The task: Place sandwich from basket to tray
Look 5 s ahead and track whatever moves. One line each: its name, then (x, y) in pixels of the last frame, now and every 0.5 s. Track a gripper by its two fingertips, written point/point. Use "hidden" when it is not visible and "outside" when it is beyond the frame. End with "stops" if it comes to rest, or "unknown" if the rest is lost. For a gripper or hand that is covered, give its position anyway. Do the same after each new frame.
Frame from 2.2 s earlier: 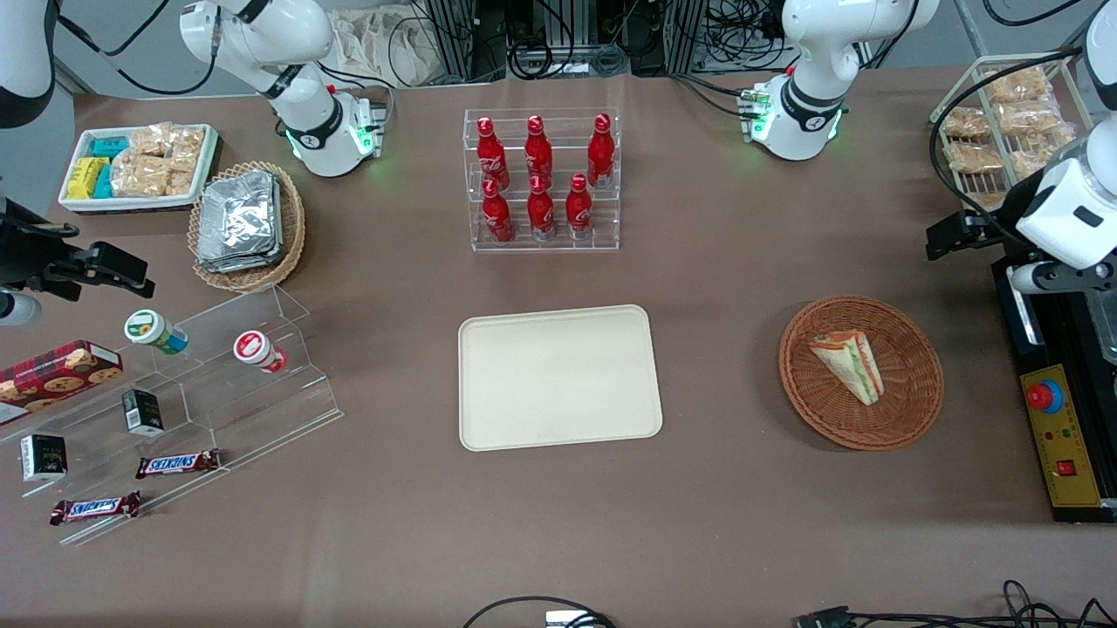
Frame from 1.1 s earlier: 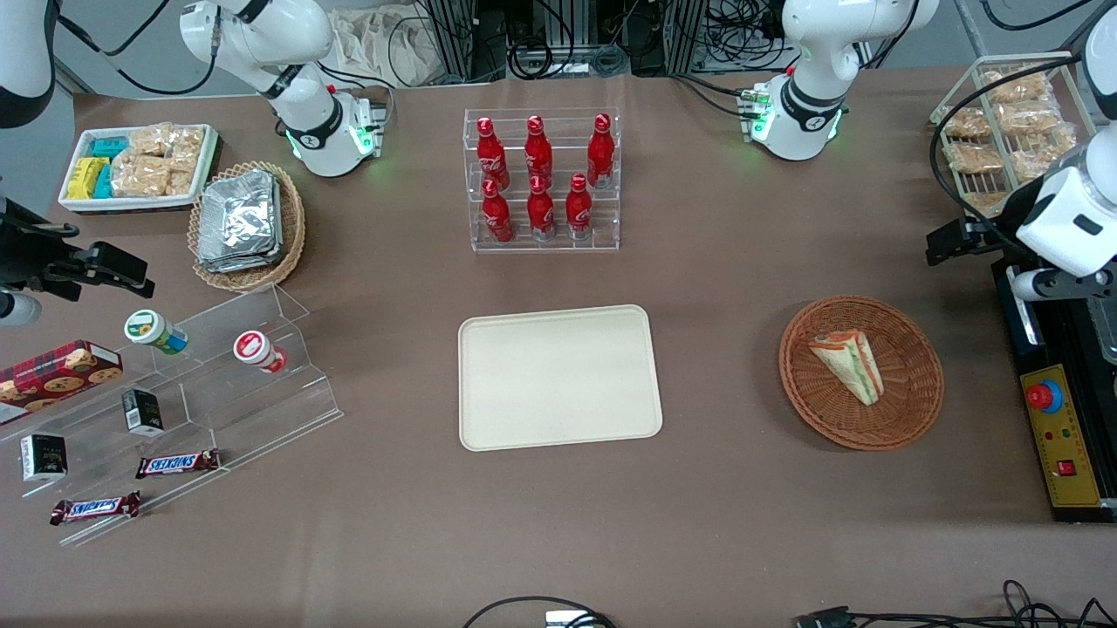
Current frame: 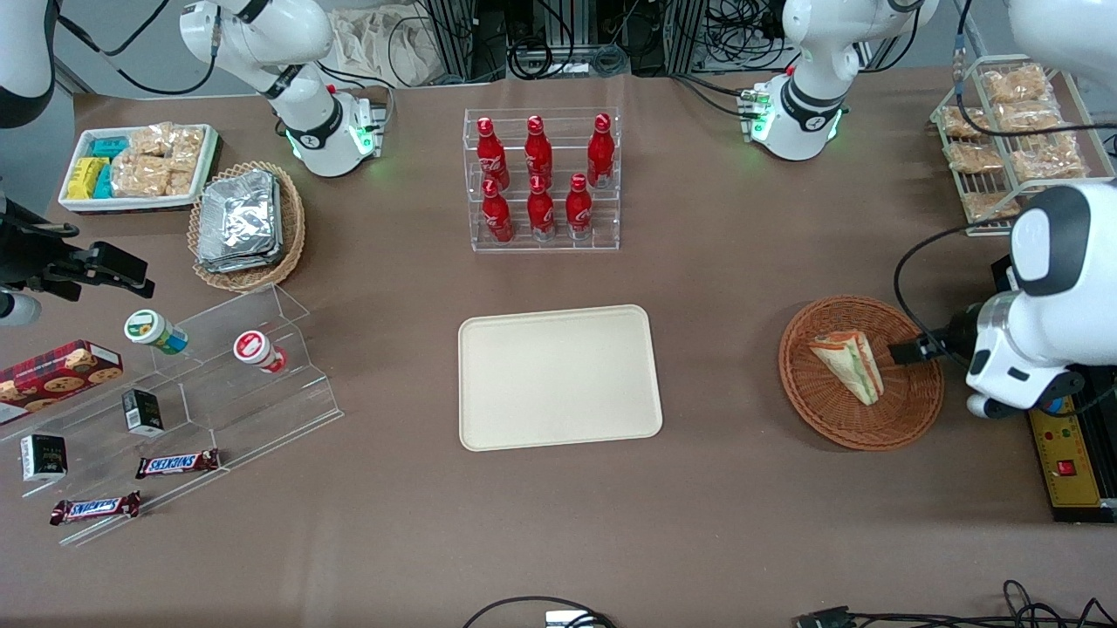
triangular sandwich: (850, 363) (850, 363) (850, 363) (850, 363) (850, 363) (862, 363) (872, 349) (811, 342) (736, 337) (677, 349) (648, 362)
gripper: (894, 349)/(947, 330) (871, 377)/(916, 353) (846, 381)/(886, 356) (833, 379)/(870, 354) (832, 371)/(852, 358) (852, 366)/(861, 361) (871, 348)/(881, 345) (796, 339)/(807, 339) (729, 331)/(739, 332) (683, 332)/(693, 334) (646, 347)/(655, 349)

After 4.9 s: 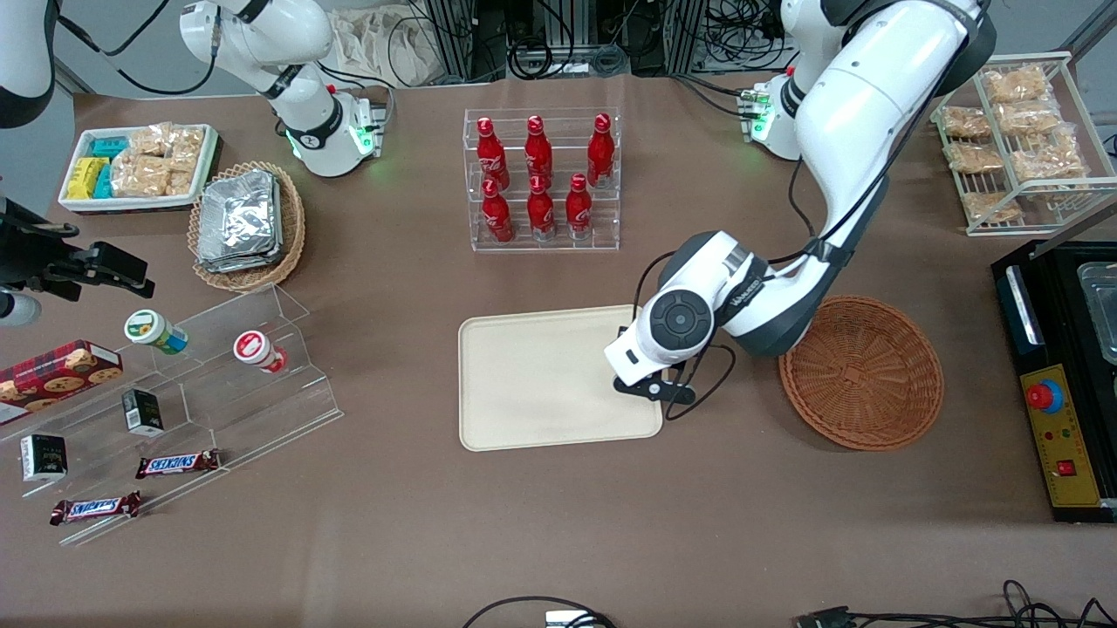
triangular sandwich: (649, 361) (637, 371) (632, 377) stops
gripper: (650, 345)/(659, 347) (635, 361)/(643, 362) (623, 369)/(632, 370) (618, 370)/(639, 371) (606, 376)/(652, 378) (649, 393)/(702, 391) (781, 350)/(846, 354) (960, 286)/(1037, 294) (956, 264)/(1029, 272) (957, 251)/(1031, 257) (954, 252)/(1029, 254)

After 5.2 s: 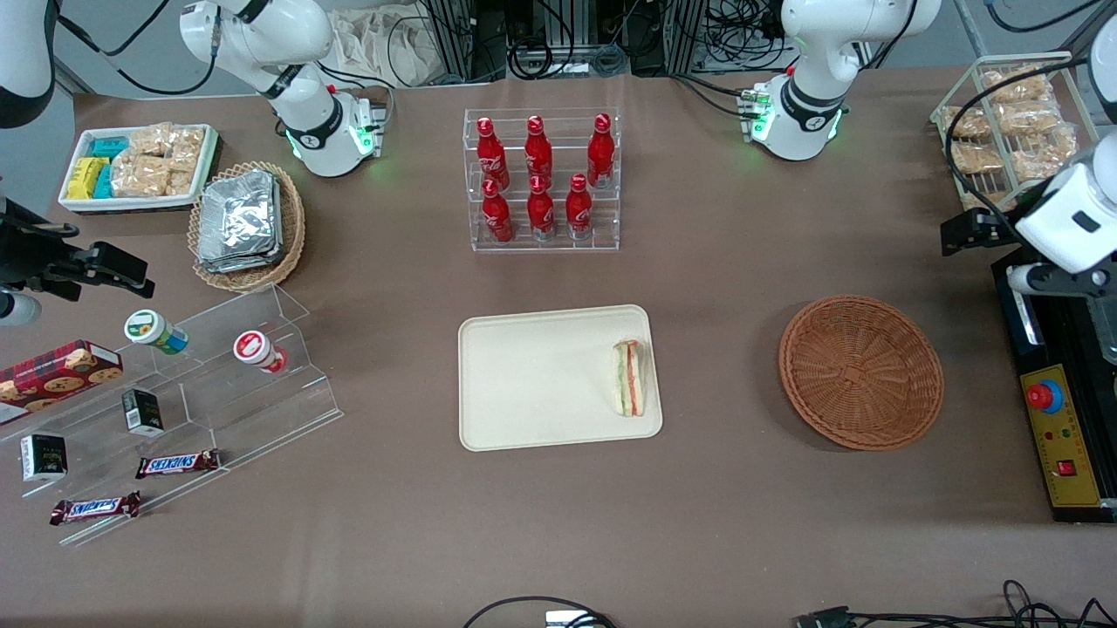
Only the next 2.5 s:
gripper: (948, 250)/(1022, 252) (906, 244)/(977, 244) (899, 251)/(970, 249) (900, 252)/(972, 250) (911, 254)/(982, 249) (911, 254)/(982, 249)

